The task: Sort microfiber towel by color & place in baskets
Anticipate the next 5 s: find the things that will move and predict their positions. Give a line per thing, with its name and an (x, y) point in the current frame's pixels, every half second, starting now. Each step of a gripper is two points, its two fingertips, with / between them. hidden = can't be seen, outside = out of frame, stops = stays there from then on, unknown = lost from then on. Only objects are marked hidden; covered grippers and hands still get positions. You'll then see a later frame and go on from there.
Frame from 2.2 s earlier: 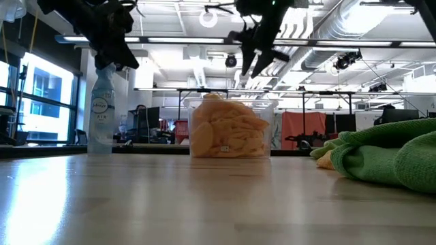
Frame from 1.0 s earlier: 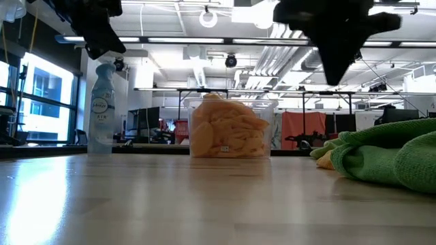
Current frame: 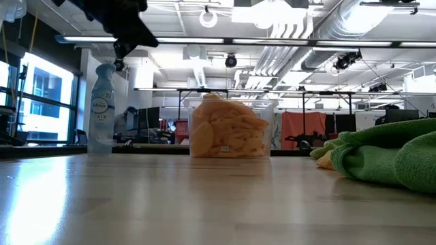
green microfiber towel: (399, 155) (399, 155) (400, 154) (397, 130) (357, 72) (290, 56) (267, 43) (226, 38) (174, 31) (90, 22) (24, 15)
robot's left gripper: (156, 43)/(156, 43) (181, 25)/(181, 25) (187, 3)/(187, 3) outside outside outside outside outside outside outside outside
robot's right gripper: outside (435, 77)/(434, 82) outside (416, 87)/(416, 87) outside outside outside outside outside outside/(309, 3) (316, 21)/(320, 27)

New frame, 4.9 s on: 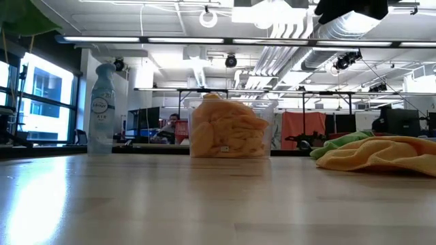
robot's right gripper: (318, 15)/(321, 22) (311, 16)/(315, 24) outside outside outside outside outside outside outside outside outside

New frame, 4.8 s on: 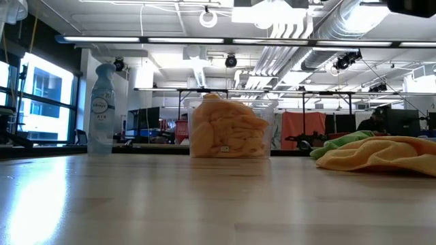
orange microfiber towel: (383, 156) (383, 156) (383, 156) (383, 156) (383, 156) (383, 156) (383, 156) (383, 156) (384, 158) (374, 147) (325, 84)
robot's left gripper: outside outside outside outside outside outside outside outside (197, 29)/(201, 12) (193, 43)/(195, 30) (177, 20)/(175, 8)
robot's right gripper: outside outside outside outside outside outside (303, 23)/(308, 34) (358, 96)/(360, 96) (370, 121)/(378, 117) (393, 172)/(405, 167) (346, 80)/(347, 80)

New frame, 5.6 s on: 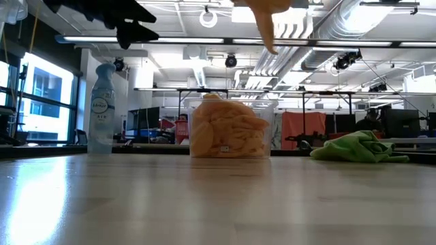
orange microfiber towel: (265, 8) (251, 43) (238, 78) (227, 105) stops
green microfiber towel: (358, 148) (358, 148) (358, 148) (358, 148) (358, 148) (358, 148) (358, 148) (358, 148) (358, 148) (358, 148) (347, 143)
robot's left gripper: (158, 35)/(155, 20) (157, 34)/(154, 19) (157, 37)/(155, 23) (157, 38)/(155, 25) (157, 38)/(155, 25) (156, 38)/(156, 25) (156, 38)/(156, 25) (156, 39)/(156, 24) (158, 34)/(158, 20) (160, 39)/(160, 25) (162, 45)/(163, 30)
robot's right gripper: outside (238, 22)/(238, 22) (234, 87)/(234, 87) (227, 126)/(227, 126) (228, 141)/(229, 141) (226, 102)/(235, 105) (259, 72)/(266, 72) (314, 76)/(320, 76) (361, 106)/(368, 107) (353, 135)/(360, 135) (346, 145)/(363, 145)

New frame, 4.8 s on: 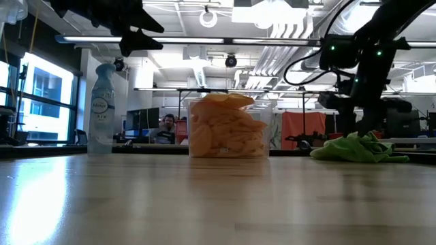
green microfiber towel: (358, 148) (332, 135) (302, 105) (253, 35) (217, 27) (205, 19) (194, 11) (188, 8) (185, 7) stops
robot's left gripper: (162, 44)/(163, 30) (163, 40)/(163, 24) outside outside outside outside outside outside stops
robot's right gripper: (345, 136)/(358, 137) (343, 149)/(347, 148) (308, 62)/(308, 62) outside outside outside outside (292, 38)/(292, 38) (343, 86)/(343, 86) (331, 93)/(331, 93) (343, 79)/(343, 79)

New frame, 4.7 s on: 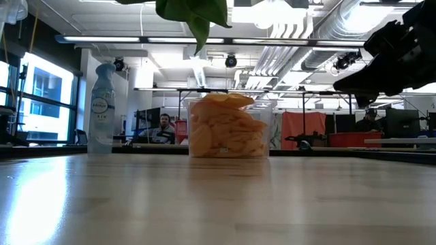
green microfiber towel: (185, 7) (183, 7) (174, 7) (104, 3) hidden hidden hidden hidden hidden hidden hidden
robot's right gripper: (333, 86)/(333, 86) (346, 57)/(346, 57) stops

